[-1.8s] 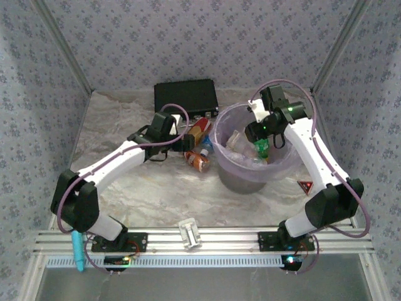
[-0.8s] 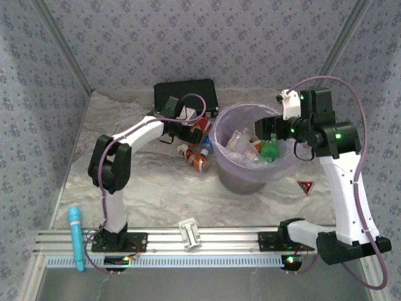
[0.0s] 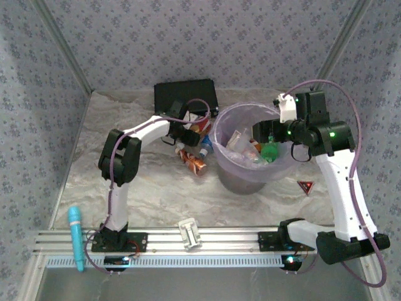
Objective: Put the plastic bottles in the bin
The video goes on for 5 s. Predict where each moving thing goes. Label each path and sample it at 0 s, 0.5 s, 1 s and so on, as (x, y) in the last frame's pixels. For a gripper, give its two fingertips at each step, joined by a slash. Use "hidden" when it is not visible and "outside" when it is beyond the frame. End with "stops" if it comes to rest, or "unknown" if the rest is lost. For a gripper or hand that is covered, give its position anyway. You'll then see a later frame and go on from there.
amber bottle with red label: (194, 133) (191, 122) (179, 113) (187, 123) (188, 123) (195, 116) (232, 98) (250, 117) (238, 130) (241, 137) (245, 144)
robot's left gripper: (184, 138)/(195, 142) (180, 129)/(192, 132) (170, 124)/(182, 127) (182, 132)/(192, 137) (184, 131)/(194, 136) (178, 129)/(195, 137) (167, 135)/(184, 138) (167, 148)/(185, 148) (168, 152)/(186, 151) (169, 154)/(186, 153) (168, 158)/(185, 155)
robot's right gripper: (256, 130)/(279, 127) (254, 123)/(276, 120) (228, 107)/(248, 103) (194, 107)/(212, 104) (187, 111)/(199, 110) (188, 105)/(200, 103) (244, 80)/(258, 79) (254, 104)/(269, 105) (236, 118)/(249, 119) (240, 119)/(257, 123) (257, 111)/(273, 114)

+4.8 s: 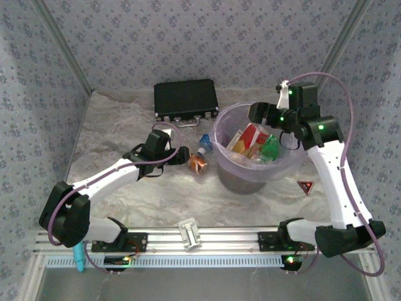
amber bottle with red label: (247, 143) (242, 146) (238, 148) (237, 148) stops
orange-brown bottle: (194, 161) (194, 161) (194, 161) (194, 161) (194, 161) (192, 162) (190, 163) (194, 147) (198, 132) (200, 129) (200, 126)
robot's left gripper: (169, 155)/(186, 153) (168, 159)/(185, 156) (170, 165)/(186, 160) (176, 168)/(192, 160) (184, 173)/(198, 161) (191, 171)/(204, 160) (191, 170)/(200, 164) (186, 151)/(196, 149) (197, 145)/(204, 149) (199, 145)/(206, 150) (198, 142)/(207, 148)
robot's right gripper: (253, 112)/(273, 116) (246, 126)/(256, 127) (242, 128)/(252, 129) (234, 133)/(244, 134) (242, 119)/(255, 120) (250, 119)/(263, 121) (250, 121)/(263, 123) (240, 111)/(251, 112) (205, 108)/(218, 106) (192, 116)/(200, 115) (194, 112)/(199, 112)

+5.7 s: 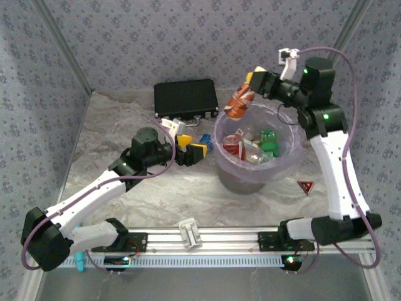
amber bottle with red label: (234, 148) (234, 148) (234, 148) (234, 148) (234, 148) (234, 148) (234, 148) (234, 148) (234, 148) (231, 149) (208, 155)
orange-brown bottle: (243, 97) (251, 114) (250, 120) (247, 125) (245, 129) (245, 129) (245, 129) (245, 129) (245, 129) (241, 129) (212, 134)
blue-label bottle with white cap: (208, 139) (208, 139) (208, 139) (208, 139) (208, 139) (208, 139) (208, 139) (208, 139) (207, 140) (202, 140) (167, 135)
green bottle: (269, 144) (269, 144) (269, 144) (269, 144) (269, 144) (269, 144) (269, 144) (269, 144) (269, 144) (265, 144) (237, 142)
grey bin with purple liner: (255, 147) (255, 147) (255, 147) (255, 147) (255, 147) (255, 147) (255, 147) (255, 147) (255, 147) (250, 148) (224, 149)
robot's left gripper: (193, 140)/(206, 147) (199, 138)/(211, 143) (205, 135)/(217, 140) (205, 134)/(217, 139) (205, 134)/(217, 139) (198, 131)/(213, 138) (177, 132)/(194, 133) (190, 133)/(208, 134) (197, 141)/(215, 142) (195, 141)/(209, 143) (174, 143)/(186, 143)
robot's right gripper: (248, 76)/(254, 77) (262, 97)/(267, 100) (256, 106)/(261, 109) (261, 107)/(272, 111) (255, 118)/(260, 119) (256, 114)/(263, 116) (269, 112)/(281, 116) (285, 127)/(300, 135) (278, 130)/(290, 136) (276, 130)/(285, 135) (259, 131)/(267, 133)

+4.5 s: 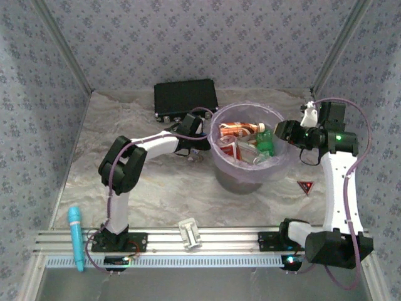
amber bottle with red label: (231, 149) (207, 155) (183, 161) (173, 163) stops
orange-brown bottle: (241, 129) (210, 134) (180, 140) (166, 142) (165, 143) (164, 143) (163, 141) stops
blue-label bottle with white cap: (202, 140) (165, 135) (128, 129) (136, 125) (175, 123) (196, 130) (191, 145) (190, 144) stops
green bottle: (265, 144) (236, 142) (206, 139) (194, 139) stops
grey bin with purple liner: (250, 148) (222, 149) (195, 151) (184, 151) stops
robot's left gripper: (195, 141)/(209, 143) (172, 143)/(184, 143) (118, 137)/(130, 132) (105, 133)/(119, 128) (151, 110)/(164, 113) (180, 136)/(192, 138) (180, 129)/(193, 132) (186, 136)/(197, 138) (182, 134)/(195, 136) (143, 127)/(159, 126) (133, 146)/(150, 144)
robot's right gripper: (276, 130)/(285, 135) (257, 131)/(265, 133) (213, 124)/(221, 125) (194, 111)/(207, 111) (233, 102)/(248, 106) (252, 109)/(267, 115) (252, 111)/(267, 116) (254, 113)/(269, 119) (253, 117)/(270, 120) (234, 123)/(251, 122) (225, 127)/(240, 125)

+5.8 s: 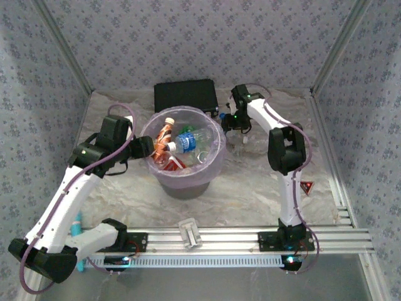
blue-label bottle with blue cap: (230, 130) (242, 106) (207, 113) (189, 123) (186, 125) (185, 125) (183, 129) (183, 129) (183, 124) stops
robot's left gripper: (135, 147)/(150, 145) (139, 145)/(153, 142) (140, 143)/(154, 140) (140, 143)/(154, 140) (139, 143)/(153, 140) (139, 143)/(153, 140) (139, 143)/(153, 140) (139, 141)/(153, 138) stops
robot's right gripper: (226, 129)/(236, 129) (241, 106)/(251, 105) (206, 117)/(214, 110) (193, 128)/(196, 117) (189, 130)/(190, 120) (188, 133)/(191, 114) (181, 119)/(184, 109) (178, 123)/(181, 116) (193, 108)/(198, 96) (254, 127)/(264, 112) (272, 143)/(279, 128)

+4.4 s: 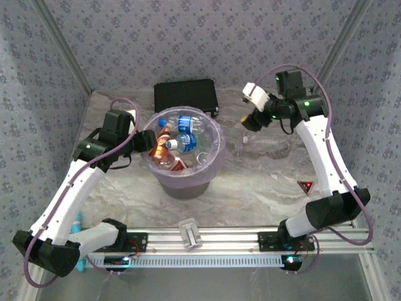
clear unlabelled bottle: (268, 144) (268, 144) (268, 144) (268, 144) (268, 141) (269, 128) (257, 113) (228, 120) (201, 137) (198, 140) (196, 142)
robot's right gripper: (243, 120)/(253, 104) (272, 140)/(280, 125) (269, 148)/(276, 131) (263, 147)/(268, 130) (263, 147)/(267, 136) (263, 138)/(266, 129) (257, 116)/(261, 104) (214, 133)/(214, 116) (199, 148)/(196, 131) (199, 154)/(193, 126) (186, 139)/(183, 125)

